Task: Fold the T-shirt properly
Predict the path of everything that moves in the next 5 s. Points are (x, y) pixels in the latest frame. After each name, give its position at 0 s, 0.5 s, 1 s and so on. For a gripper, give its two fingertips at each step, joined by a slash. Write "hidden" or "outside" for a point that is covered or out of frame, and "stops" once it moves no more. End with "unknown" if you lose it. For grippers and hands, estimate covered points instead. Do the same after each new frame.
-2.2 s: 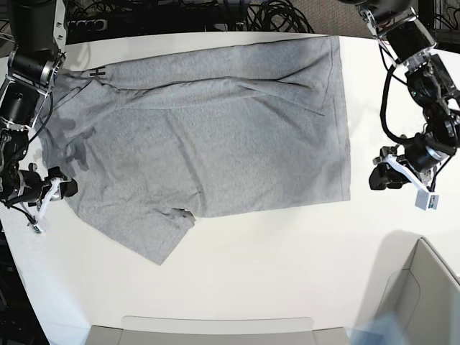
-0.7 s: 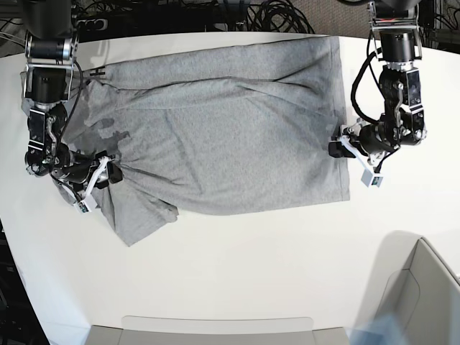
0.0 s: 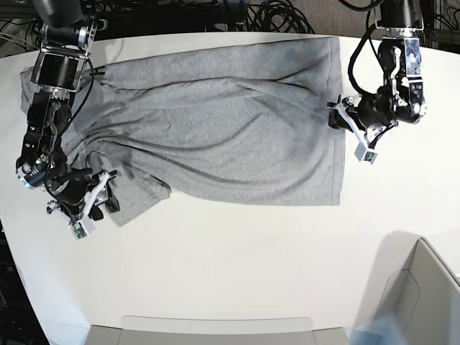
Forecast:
grey T-shirt: (194, 126) (194, 126) (194, 126) (194, 126) (194, 126) (193, 126) (195, 130) (200, 138) (200, 139) (199, 134) (197, 128)
robot's left gripper: (344, 117)/(330, 111) (346, 137)/(332, 131) (346, 140)/(332, 134) (366, 173)/(351, 173) (340, 186)/(325, 188) (331, 186)/(316, 185) (313, 185)/(312, 185) (333, 192)/(331, 192) (336, 190)/(335, 190) (353, 184)/(352, 184) (351, 170)/(349, 170)
robot's right gripper: (112, 210)/(97, 215) (111, 225)/(99, 226) (109, 215)/(96, 214) (128, 212)/(115, 213) (128, 212)/(115, 213) (136, 213)/(125, 214) (134, 220)/(134, 220) (126, 269)/(126, 269) (123, 262)/(123, 262) (116, 245)/(115, 246) (78, 234)/(77, 234)

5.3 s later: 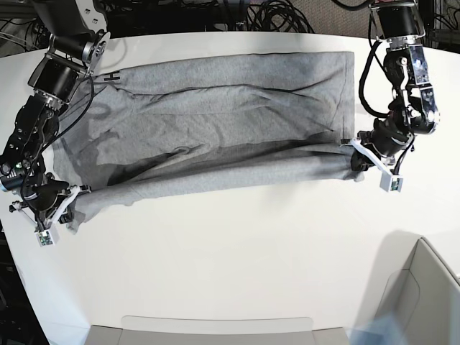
grey T-shirt: (195, 124) (191, 115) (186, 109) stops
robot's left gripper: (348, 162)/(347, 162) (345, 134)/(344, 133) (343, 127)/(341, 127) (340, 98)/(339, 98) (340, 93)/(338, 93) (348, 94)/(335, 91) (347, 96)/(335, 98) (352, 90)/(340, 92) (360, 84)/(348, 86) (332, 80)/(321, 80) (339, 83)/(337, 83)
robot's right gripper: (66, 219)/(65, 219) (71, 182)/(70, 183) (49, 164)/(48, 164) (50, 141)/(50, 141) (53, 132)/(53, 133) (59, 130)/(48, 133) stops

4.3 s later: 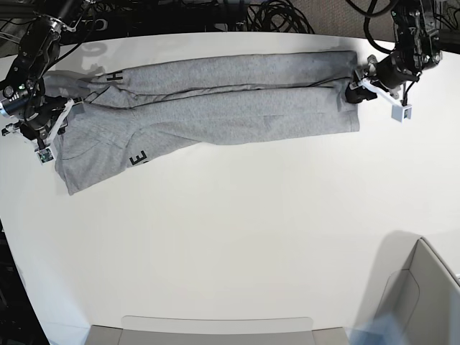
robot's left gripper: (352, 84)/(341, 85) (325, 78)/(320, 79) (374, 91)/(372, 92) (338, 99)/(335, 98) (263, 109)/(260, 108) (243, 103)/(240, 103) (246, 117)/(233, 117) (260, 116)/(256, 116) (228, 79)/(226, 78) (226, 84)/(224, 83) (229, 82)/(227, 81)
robot's right gripper: (59, 130)/(48, 134) (58, 131)/(47, 134) (58, 133)/(47, 137) (58, 133)/(47, 137) (63, 132)/(52, 136) (67, 132)/(56, 135) (70, 132)/(59, 136) (69, 132)/(58, 136) (71, 138)/(59, 142) (77, 150)/(66, 154) (84, 135)/(76, 134)

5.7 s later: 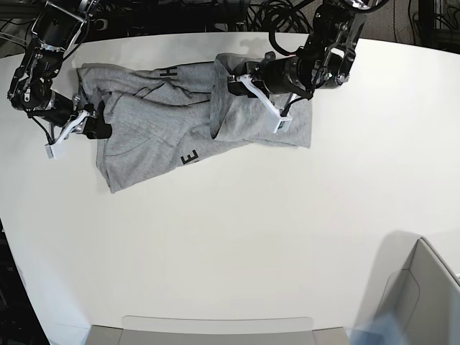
grey T-shirt: (187, 115) (193, 113) (197, 114) (190, 119) (175, 125) (180, 125) (195, 123) (201, 121) stops
robot's left gripper: (229, 82)/(227, 81) (229, 82)/(226, 82) (229, 82)/(227, 82) (246, 83)/(243, 83) (291, 86)/(289, 86) (323, 86)/(321, 87) (327, 88)/(325, 88) (327, 86)/(325, 87) stops
robot's right gripper: (107, 131)/(101, 130) (135, 130)/(129, 129) (144, 130)/(142, 130) (77, 150)/(75, 150) (95, 150)/(93, 151) (146, 164)/(144, 165) (204, 152)/(202, 153) (234, 142)/(232, 143) (274, 117)/(262, 131) (186, 154)/(185, 155) (173, 143)/(161, 147)

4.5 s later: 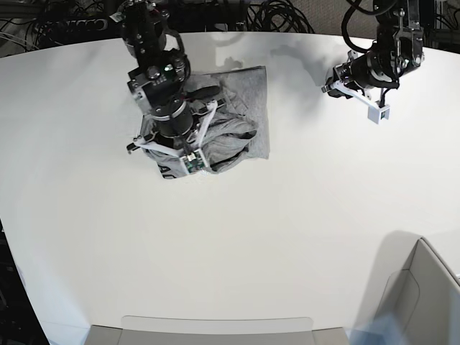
robot's left gripper: (325, 86)/(323, 86) (324, 86)/(322, 86) (320, 85)/(318, 86) (319, 86)/(317, 86) (320, 91)/(318, 91) (332, 99)/(331, 99) (360, 103)/(358, 105) (359, 106)/(357, 107) (359, 109)/(357, 111) (327, 120)/(325, 121) (242, 115)/(240, 115)
robot's right gripper: (186, 154)/(185, 155) (173, 143)/(161, 147) (188, 136)/(187, 137) (232, 94)/(232, 94) (238, 66)/(238, 66) (234, 61)/(229, 69) (252, 86)/(248, 94) (202, 140)/(195, 146) (248, 170)/(243, 176) (229, 224)/(220, 229) (101, 159)/(92, 160)

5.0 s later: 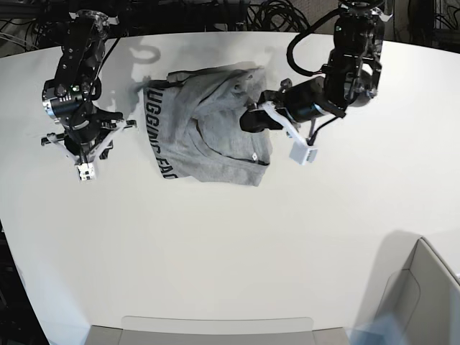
grey T-shirt: (208, 124) (208, 124) (208, 124) (208, 124) (238, 116) (245, 114) (249, 117) (254, 121) (259, 124) (259, 131) (310, 167)
robot's left gripper: (242, 115)/(240, 115) (245, 67)/(243, 65) (267, 84)/(264, 83) (221, 83)/(218, 82) (280, 96)/(277, 95) (280, 105)/(279, 105) (284, 86)/(283, 86) (296, 139)/(296, 139) (313, 191)/(313, 191) (259, 102)/(259, 102) (315, 137)/(315, 137)
robot's right gripper: (101, 159)/(92, 160) (88, 137)/(79, 138) (89, 139)/(80, 141) (91, 142)/(83, 144) (92, 147)/(84, 149) (152, 177)/(152, 177) (199, 151)/(199, 151) (221, 113)/(221, 113) (166, 177)/(166, 177) (115, 154)/(115, 154) (117, 145)/(116, 145)

